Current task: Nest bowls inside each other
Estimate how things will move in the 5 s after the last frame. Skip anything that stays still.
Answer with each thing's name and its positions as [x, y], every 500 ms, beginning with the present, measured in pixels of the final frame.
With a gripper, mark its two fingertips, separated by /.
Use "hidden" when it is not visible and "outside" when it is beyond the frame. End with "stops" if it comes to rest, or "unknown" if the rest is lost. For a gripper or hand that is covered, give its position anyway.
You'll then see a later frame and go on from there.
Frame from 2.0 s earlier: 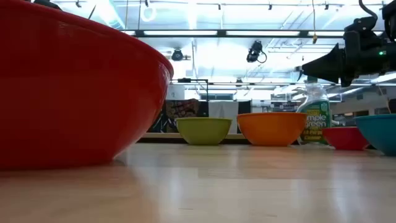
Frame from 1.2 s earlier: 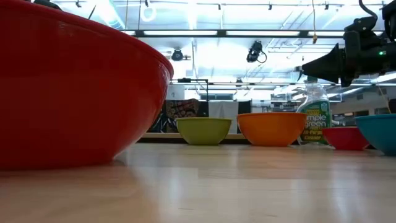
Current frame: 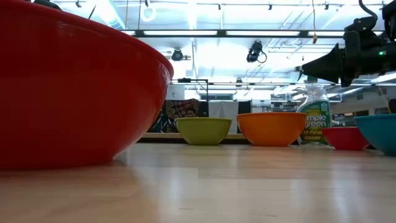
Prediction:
orange bowl: [272, 129] [272, 129] [272, 129] [272, 129] [272, 129] [272, 129] [272, 129] [267, 118] [262, 107] [246, 76] [169, 23]
robot's left gripper: [105, 63]/[97, 56] [105, 63]/[97, 55] [109, 45]/[103, 33] [90, 2]/outside [105, 20]/[98, 7] [118, 29]/[118, 17] [126, 22]/[125, 11] [130, 28]/[131, 18] [131, 28]/[131, 18] [131, 27]/[131, 17] [129, 21]/[130, 10]
robot's right gripper: [302, 69]/[304, 73] [302, 69]/[304, 73] [302, 69]/[304, 73] [303, 51]/[304, 57] [320, 5]/[319, 14] [280, 53]/[285, 55] [265, 95]/[266, 91] [269, 132]/[271, 122] [269, 135]/[269, 135] [238, 76]/[238, 76] outside

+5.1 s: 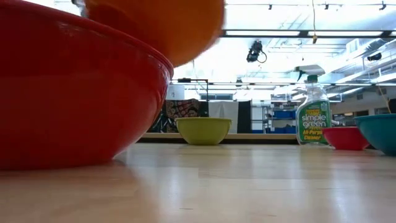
large red bowl: [49, 83] [61, 84] [83, 96] [84, 97] [84, 97] [84, 97] [84, 97] [84, 97] [84, 97] [90, 96] [94, 96]
orange bowl: [153, 15] [93, 48] hidden hidden hidden hidden hidden hidden hidden hidden hidden
lime green bowl: [204, 131] [204, 131] [204, 131] [204, 131] [204, 131] [198, 107] [188, 68] [178, 28] [125, 32] [101, 55] hidden
robot's left gripper: [130, 16]/[130, 5] outside outside [121, 1]/outside [123, 7]/outside [124, 9]/outside [124, 9]/outside [125, 6]/outside stops
robot's right gripper: outside [73, 39]/[74, 40] [90, 28]/[92, 35] [185, 47]/[183, 48] [209, 113]/[211, 108] [216, 140]/[214, 133] [215, 116]/[215, 114] [175, 40]/[175, 39] [116, 49]/[116, 48] [101, 94]/[99, 88] [117, 40]/[112, 39]

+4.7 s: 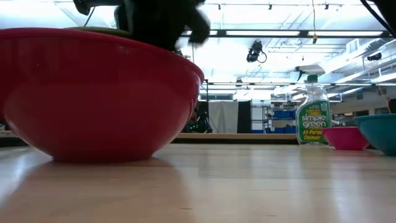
large red bowl: [93, 95] [94, 97] [95, 98] [95, 98] [95, 98] [95, 98] [95, 98] [95, 98] [95, 98] [101, 97] [106, 97]
teal bowl: [391, 134] [391, 134] [391, 134] [391, 134] [391, 134] [372, 121] [295, 68] [183, 29] [127, 34] hidden hidden
robot's left gripper: [125, 7]/outside [125, 8]/outside [124, 9]/outside [124, 9]/outside [124, 9]/outside [124, 9]/outside [124, 9]/[125, 0] [125, 7]/outside outside stops
robot's right gripper: [109, 75]/[105, 70] [161, 43]/[155, 43] [258, 49]/[248, 52] [378, 94]/[374, 96] outside/[389, 122] outside [306, 71]/[305, 71] outside [125, 61]/[125, 61] [128, 94]/[126, 94] [129, 27]/[127, 36]

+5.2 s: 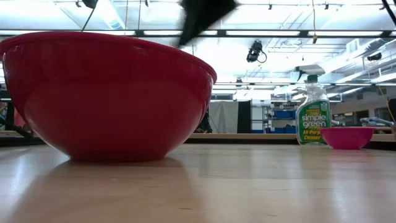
small pink bowl: [347, 138] [347, 138] [347, 138] [338, 133] [291, 110] [218, 58] hidden hidden hidden hidden hidden
robot's left gripper: outside outside outside outside outside outside [131, 3]/outside [129, 5]/outside [129, 6]/outside [130, 12]/outside [155, 52]/[151, 42]
robot's right gripper: [182, 44]/[176, 47] [283, 101]/[276, 98] [325, 128]/[327, 121] [342, 147]/[342, 142] [316, 127]/[316, 126] [215, 39]/[215, 39] [126, 70]/[126, 70] [131, 105]/[129, 102] [164, 17]/[164, 26] [231, 44]/[228, 48] [279, 22]/[276, 29]

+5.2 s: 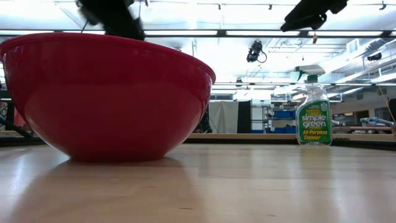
robot's left gripper: [148, 71]/[143, 60] [106, 92]/[94, 81] [116, 87]/[109, 81] [124, 41]/[118, 33] [104, 35]/[96, 23] [107, 50]/[98, 37] [100, 68]/[90, 58] [97, 67]/[86, 55] stops
robot's right gripper: [285, 21]/[282, 29] [284, 15]/[280, 24] [291, 7]/[286, 18] outside/[290, 11] [311, 8]/[306, 17] outside/[324, 9] [329, 13]/[322, 21] [323, 31]/[317, 40] [323, 18]/[317, 29] [326, 8]/[320, 19] [326, 8]/[320, 19]

